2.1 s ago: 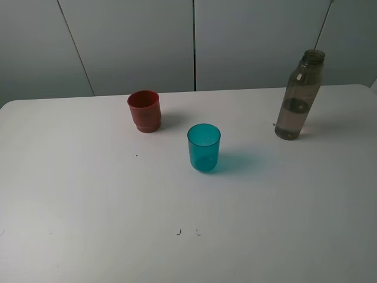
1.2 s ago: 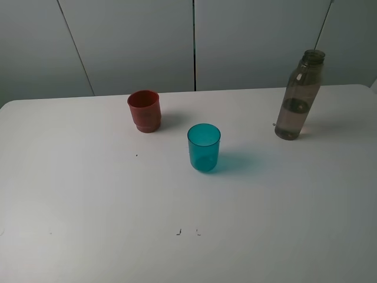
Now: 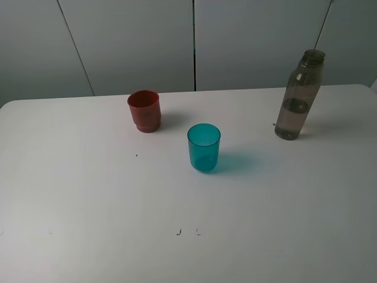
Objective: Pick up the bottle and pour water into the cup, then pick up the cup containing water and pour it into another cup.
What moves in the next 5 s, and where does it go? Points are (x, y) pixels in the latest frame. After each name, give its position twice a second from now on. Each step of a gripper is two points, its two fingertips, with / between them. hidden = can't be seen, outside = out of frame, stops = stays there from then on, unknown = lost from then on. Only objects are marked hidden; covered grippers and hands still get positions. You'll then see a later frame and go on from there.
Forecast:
black robot gripper: outside outside (296, 96)/(302, 91) (289, 119)/(293, 113) (271, 123)/(281, 116) (276, 136)/(297, 129) (272, 139)/(304, 131) (270, 125)/(306, 120) (267, 122)/(306, 117) (267, 118)/(307, 114) (266, 111)/(307, 108)

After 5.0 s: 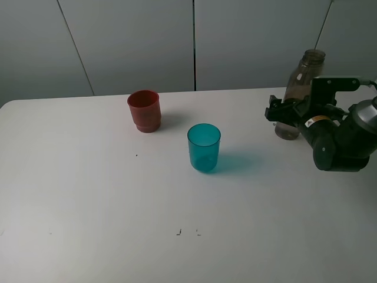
smoky transparent bottle: (300, 96) (299, 96) (299, 96) (294, 78) (274, 68) (254, 73) (247, 79) (244, 85) (243, 89) stops
black robot gripper: (266, 111)/(307, 108) (270, 107)/(307, 105) (277, 100)/(307, 101) (272, 85)/(304, 84) (254, 79)/(285, 70) (238, 87)/(265, 68) (237, 95)/(258, 69) (243, 103)/(254, 72) (246, 106)/(250, 72) (248, 105)/(248, 72) (248, 105)/(246, 73)

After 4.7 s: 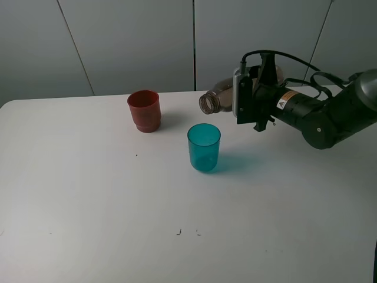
black robot gripper: (249, 104)/(247, 72) (247, 106)/(244, 74) (246, 107)/(243, 75) (247, 107)/(242, 75) (248, 106)/(242, 75) (249, 105)/(242, 74) stops

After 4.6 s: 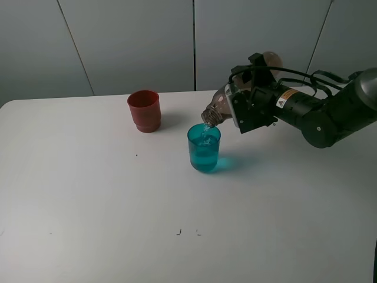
smoky transparent bottle: (243, 88) (242, 89) (241, 89) (240, 92) (238, 96) (243, 91) (273, 80) (289, 71) (286, 72) (281, 82) (281, 82)
black robot gripper: (254, 100)/(240, 73) (253, 100)/(239, 73) (252, 100)/(238, 73) (249, 104)/(239, 75) (242, 111)/(243, 79) (235, 108)/(253, 81) (252, 91)/(280, 80) (265, 80)/(294, 75) (263, 80)/(290, 75) (260, 88)/(287, 84) (256, 89)/(291, 83)

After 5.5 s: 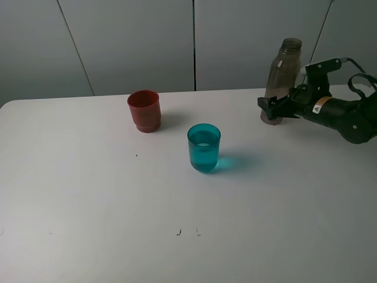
black robot gripper: (258, 101)/(292, 91) (265, 119)/(299, 102) (251, 146)/(276, 120) (227, 165)/(244, 135) (210, 163)/(224, 133) (203, 162)/(216, 131) (202, 164)/(215, 130) (199, 166)/(213, 130) (190, 163)/(205, 128) (187, 160)/(203, 127) (185, 161)/(200, 127)

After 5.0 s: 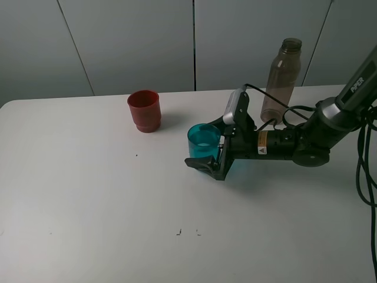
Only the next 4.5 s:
teal transparent cup: (204, 147) (203, 147) (203, 147) (203, 147) (204, 136) (204, 115) (202, 98) (196, 72) (186, 64) (176, 63)
black robot gripper: (185, 161)/(200, 127) (185, 159)/(201, 129) (185, 156)/(201, 130) (185, 156)/(201, 130) (185, 145)/(203, 119) (184, 121)/(206, 100) (181, 99)/(206, 84) (175, 72)/(201, 62) (167, 63)/(192, 54) (158, 63)/(183, 52)

